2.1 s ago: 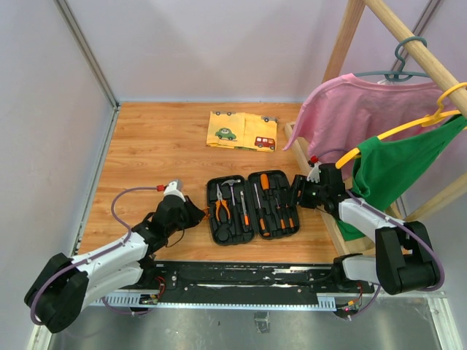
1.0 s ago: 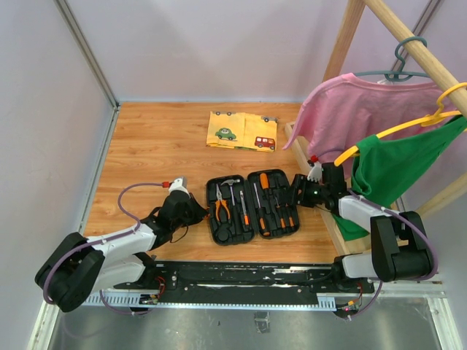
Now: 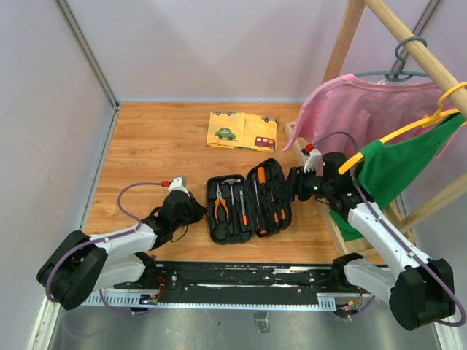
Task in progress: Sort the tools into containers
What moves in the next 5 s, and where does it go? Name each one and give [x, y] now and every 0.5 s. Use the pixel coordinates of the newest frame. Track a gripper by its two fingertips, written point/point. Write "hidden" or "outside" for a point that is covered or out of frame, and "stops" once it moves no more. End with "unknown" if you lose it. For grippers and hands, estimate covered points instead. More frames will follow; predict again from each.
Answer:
black tool case: [249, 202] [241, 203] [233, 205] stops
robot's left gripper: [206, 209]/[206, 209] [206, 209]/[206, 209] [205, 212]/[205, 212] [202, 214]/[202, 214] [191, 216]/[205, 212] [195, 215]/[212, 208] [197, 218]/[213, 211] [201, 219]/[216, 210] [200, 217]/[214, 210] [200, 216]/[212, 210] [201, 214]/[210, 210]
robot's right gripper: [274, 193]/[283, 190] [246, 192]/[255, 187] [219, 196]/[227, 191] [221, 186]/[231, 180] [234, 191]/[251, 184] [234, 200]/[254, 193] stops

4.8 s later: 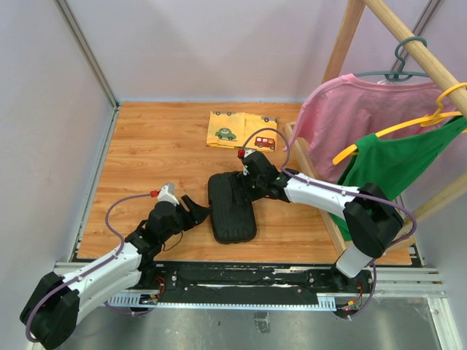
black tool case: [232, 208] [232, 208] [232, 208] [232, 208] [239, 204] [248, 198] [237, 199] [221, 204] stops
robot's left gripper: [200, 215]/[210, 210] [203, 212]/[209, 209] [208, 211]/[213, 210] [204, 213]/[214, 209] [207, 217]/[217, 214] [202, 213]/[216, 211] [200, 210]/[217, 209] [189, 208]/[207, 205] [181, 192]/[202, 187] [182, 185]/[204, 181] [190, 184]/[210, 183]
robot's right gripper: [233, 200]/[252, 194] [234, 200]/[252, 194] [233, 200]/[252, 194] [234, 199]/[253, 193] [245, 193]/[263, 188] [248, 183]/[264, 175] [228, 187]/[239, 176] [213, 189]/[224, 173] [245, 204]/[261, 189] [242, 232]/[259, 220] [238, 231]/[255, 223]

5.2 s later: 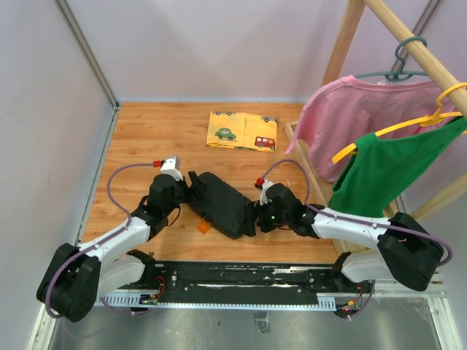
robot's left gripper: [190, 187]/[208, 186] [189, 195]/[208, 193] [196, 210]/[217, 210] [202, 230]/[223, 234] [205, 229]/[222, 233] [211, 229]/[221, 232] [209, 230]/[219, 233] [209, 227]/[219, 230] [209, 226]/[219, 229] [211, 222]/[220, 224] [212, 221]/[222, 224]
robot's right gripper: [240, 229]/[256, 223] [247, 211]/[264, 208] [258, 207]/[278, 201] [261, 211]/[280, 205] [259, 214]/[278, 208] [258, 216]/[277, 209] [263, 210]/[283, 203] [270, 202]/[290, 195] [255, 214]/[268, 192] [242, 243]/[243, 216] [221, 241]/[222, 215]

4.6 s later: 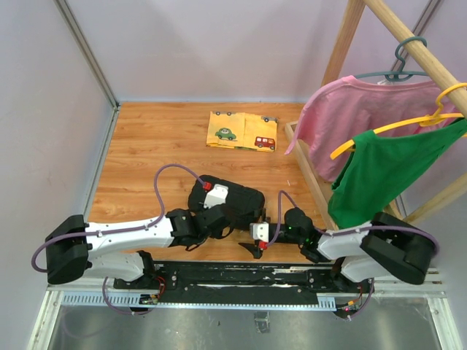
robot's left gripper: [211, 222]/[221, 224] [212, 221]/[222, 224] [212, 221]/[222, 223] [210, 217]/[224, 219] [202, 214]/[217, 215] [193, 203]/[209, 203] [193, 204]/[209, 204] [196, 201]/[211, 201] [197, 201]/[212, 201] [193, 200]/[209, 198] [188, 221]/[203, 219]
robot's right gripper: [238, 243]/[238, 216] [217, 238]/[218, 213] [214, 227]/[218, 203] [215, 223]/[220, 199] [216, 221]/[223, 197] [217, 221]/[225, 197] [216, 220]/[226, 196] [221, 221]/[231, 197] [224, 221]/[237, 196] [239, 215]/[256, 195] [246, 188]/[265, 177]

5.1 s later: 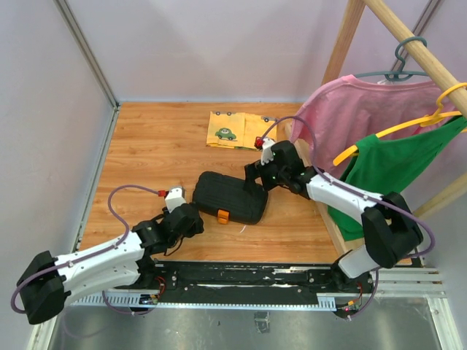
robot's left gripper: [186, 223]/[202, 220] [183, 214]/[200, 210] [194, 203]/[209, 201] [198, 193]/[213, 192] [196, 189]/[214, 184] [207, 200]/[224, 192] [211, 204]/[227, 196] [213, 204]/[228, 196] [214, 204]/[229, 197] [216, 205]/[228, 198] [212, 205]/[225, 199]
robot's right gripper: [244, 188]/[262, 178] [241, 197]/[257, 188] [247, 209]/[262, 201] [250, 219]/[266, 210] [257, 213]/[276, 204] [256, 214]/[275, 206] [256, 215]/[275, 207] [254, 210]/[273, 202] [245, 205]/[262, 198] [242, 207]/[258, 201] [243, 208]/[259, 201]

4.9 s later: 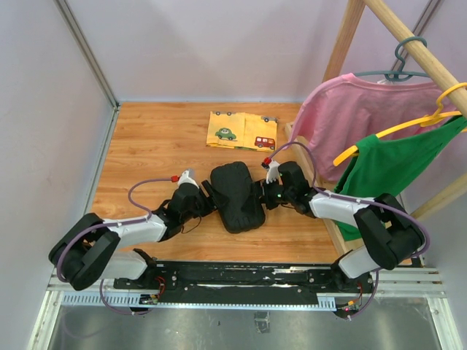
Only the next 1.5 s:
green top on yellow hanger: [393, 166] [393, 166] [396, 169] [399, 175]
robot's left gripper: [216, 204]/[227, 198] [194, 191]/[212, 186] [171, 191]/[193, 187] [169, 202]/[192, 197]
robot's right gripper: [242, 208]/[258, 201] [253, 192]/[272, 182] [284, 200]/[307, 190] [298, 206]/[322, 201]

